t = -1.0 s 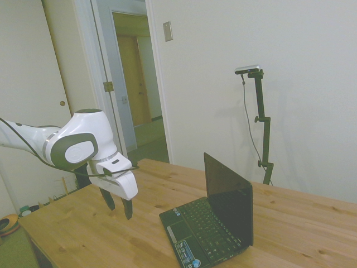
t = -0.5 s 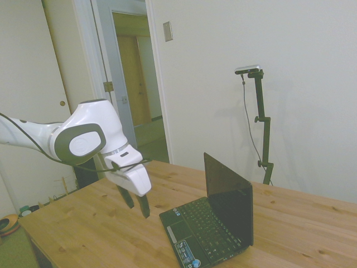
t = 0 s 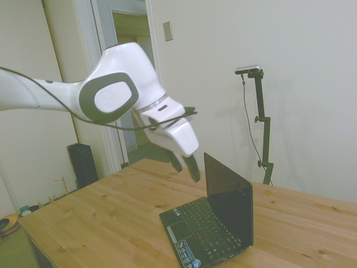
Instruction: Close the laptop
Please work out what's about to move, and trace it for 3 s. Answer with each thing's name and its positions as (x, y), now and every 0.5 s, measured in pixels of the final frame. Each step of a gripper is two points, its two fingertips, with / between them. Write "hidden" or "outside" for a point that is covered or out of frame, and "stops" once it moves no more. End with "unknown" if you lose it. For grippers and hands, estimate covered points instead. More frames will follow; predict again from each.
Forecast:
black laptop: (211, 217) (211, 217) (211, 217) (211, 217) (211, 217) (208, 221) (204, 229)
gripper: (198, 178)/(182, 170) (263, 153)/(240, 145) (277, 172)/(255, 162) (265, 177)/(246, 168) (257, 174)/(248, 169) (234, 178)/(233, 177) (190, 201)/(190, 201)

